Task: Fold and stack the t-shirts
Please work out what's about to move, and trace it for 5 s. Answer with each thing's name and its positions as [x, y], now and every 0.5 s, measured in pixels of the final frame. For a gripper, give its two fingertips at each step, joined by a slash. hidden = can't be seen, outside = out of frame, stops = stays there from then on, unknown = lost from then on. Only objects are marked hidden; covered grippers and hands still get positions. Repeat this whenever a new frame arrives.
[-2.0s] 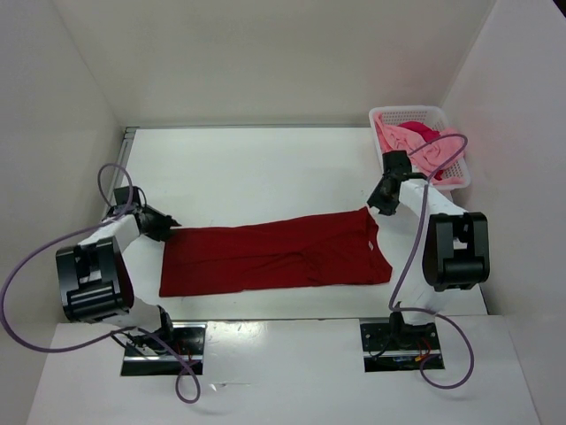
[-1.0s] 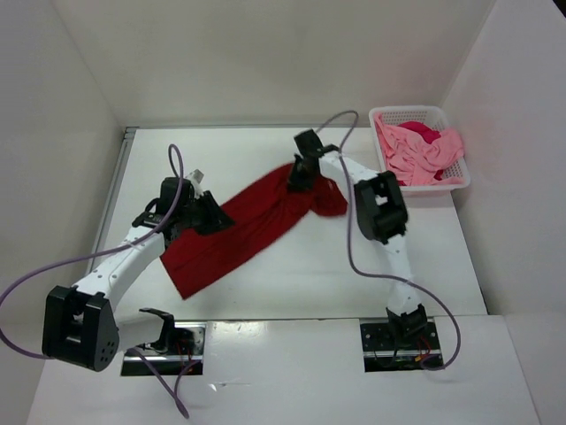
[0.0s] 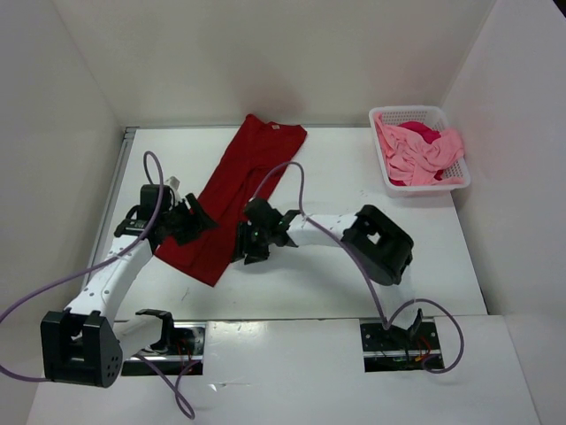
dark red t-shirt: [233, 197] [233, 197] [266, 207] [268, 209] [267, 210] [269, 204] [271, 192] stops
robot's left gripper: [201, 234]/[217, 225] [201, 233]/[209, 227] [226, 258]/[237, 253] [223, 285]/[234, 279] [233, 279]/[233, 279] [231, 282]/[231, 282] [233, 201]/[233, 201] [233, 185]/[238, 182] [254, 230]/[258, 228] [244, 245]/[252, 240] [230, 253]/[241, 246]
robot's right gripper: [233, 259]/[244, 260] [235, 258]/[235, 258] [296, 263]/[305, 267] [303, 282]/[313, 286] [301, 285]/[301, 285] [301, 290]/[301, 290] [309, 201]/[309, 201] [311, 184]/[316, 186] [287, 229]/[287, 229] [299, 249]/[303, 250] [298, 248]/[306, 251]

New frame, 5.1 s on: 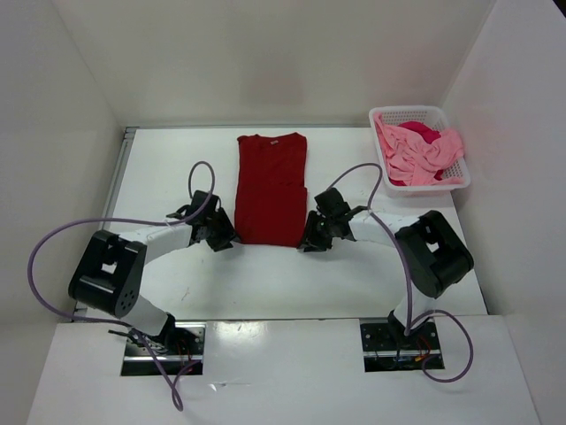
dark red t-shirt: [272, 190] [272, 190] [270, 212] [272, 215] [273, 209] [272, 205] [269, 208] [266, 209] [267, 206] [243, 183] [155, 152]
robot's left gripper: [232, 245]/[241, 239] [238, 237]/[238, 237] [232, 254]/[232, 254] [234, 219]/[234, 219] [242, 182]/[243, 182] [243, 176]/[246, 174] [246, 227]/[250, 224] [222, 220]/[241, 206] [232, 216]/[237, 213] [235, 165]/[236, 165] [133, 185]/[143, 168]
robot's right gripper: [299, 247]/[304, 249] [302, 246]/[302, 246] [298, 273]/[298, 273] [314, 216]/[314, 216] [312, 182]/[312, 182] [308, 187]/[309, 188] [294, 220]/[294, 220] [292, 214]/[297, 216] [293, 206]/[304, 210] [300, 218]/[311, 223] [304, 223]/[317, 228]

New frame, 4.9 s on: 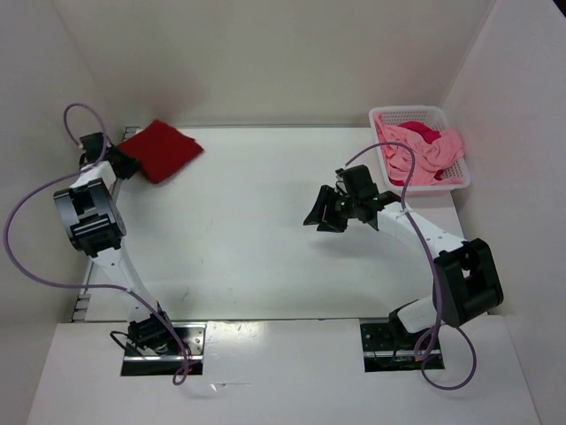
dark red t-shirt: [158, 151] [143, 154] [134, 155] stops
light pink t-shirt: [417, 155] [417, 155] [417, 155] [417, 155] [417, 155] [416, 153] [393, 169] [350, 207] [311, 241] stops
robot's left gripper: [141, 167]/[144, 162] [149, 201]/[159, 180] [287, 257]/[297, 253] [266, 244]/[278, 236] [254, 236]/[268, 227] [240, 234]/[253, 226] [236, 215]/[246, 208] [191, 205]/[199, 193] [203, 214]/[213, 204] [254, 261]/[265, 258] [271, 277]/[284, 275]
robot's right gripper: [305, 223]/[317, 228] [302, 221]/[319, 228] [313, 203]/[319, 206] [377, 169]/[380, 172] [397, 155]/[411, 165] [399, 159]/[399, 159] [379, 68]/[379, 68] [320, 76]/[320, 76] [302, 181]/[316, 189] [316, 268]/[330, 275] [317, 274]/[317, 274]

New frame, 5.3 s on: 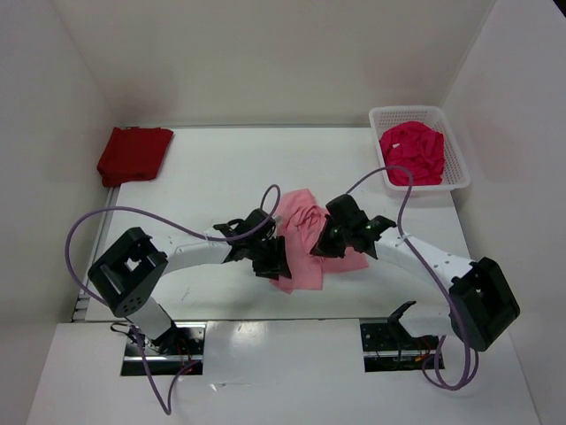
light pink t-shirt: [311, 241] [311, 237] [310, 191] [305, 174] [298, 203] [295, 219] [292, 227] [282, 186] [265, 142] [263, 199] [263, 201]
robot's left gripper: [280, 278]/[291, 276] [280, 251]/[280, 251] [184, 111]/[184, 111] [196, 158]/[197, 158] [218, 207]/[227, 201] [250, 248]/[269, 243] [262, 258]/[267, 257] [249, 183]/[249, 183] [172, 118]/[173, 117] [181, 197]/[195, 186] [191, 215]/[208, 205]
robot's right gripper: [312, 252]/[312, 252] [319, 242]/[319, 242] [315, 86]/[315, 86] [302, 38]/[302, 38] [282, 105]/[282, 105] [298, 122]/[298, 122] [301, 137]/[301, 137] [313, 115]/[313, 115] [331, 126]/[331, 126] [338, 219]/[338, 219] [341, 220]/[341, 220]

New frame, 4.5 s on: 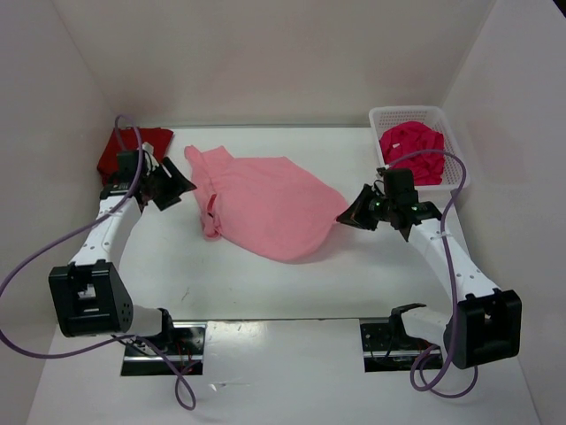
light pink t-shirt: [263, 203] [263, 201] [263, 199] [263, 198] [255, 202] [248, 205] [248, 205] [248, 205] [248, 205] [248, 205] [255, 207]
robot's left gripper: [182, 199]/[196, 187] [194, 214]/[209, 204] [213, 218]/[213, 218] [203, 174]/[203, 174] [179, 122]/[179, 122] [198, 181]/[220, 171] [198, 227]/[208, 220] [198, 227]/[203, 222] [200, 233]/[206, 227] [202, 229]/[202, 229] [179, 181]/[179, 181]
robot's right gripper: [338, 219]/[338, 219] [341, 222]/[341, 222] [343, 228]/[343, 228] [344, 211]/[344, 211] [356, 170]/[356, 170] [348, 188]/[348, 188] [346, 196]/[346, 196] [346, 200]/[346, 200] [346, 202]/[346, 202] [346, 206]/[346, 206] [352, 197]/[352, 197]

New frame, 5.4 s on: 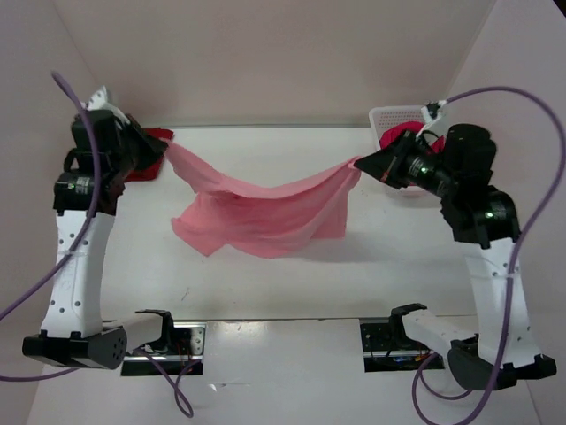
light pink t-shirt: [264, 209] [278, 218] [264, 160] [237, 101] [267, 165] [276, 198] [274, 189] stops
robot's left gripper: [165, 144]/[165, 144] [168, 124]/[168, 124] [145, 65]/[145, 65] [124, 73]/[124, 73] [167, 216]/[167, 216] [178, 234]/[178, 234] [187, 187]/[187, 187] [202, 178]/[204, 177] [180, 212]/[187, 205] [183, 231]/[187, 224] [181, 209]/[181, 209]
robot's right gripper: [357, 162]/[357, 162] [336, 148]/[336, 148] [357, 46]/[357, 46] [366, 76]/[366, 76] [356, 202]/[356, 202] [360, 241]/[360, 241] [363, 224]/[363, 224] [364, 207]/[366, 209] [363, 205]/[363, 205] [348, 223]/[349, 224] [352, 224]/[359, 230]

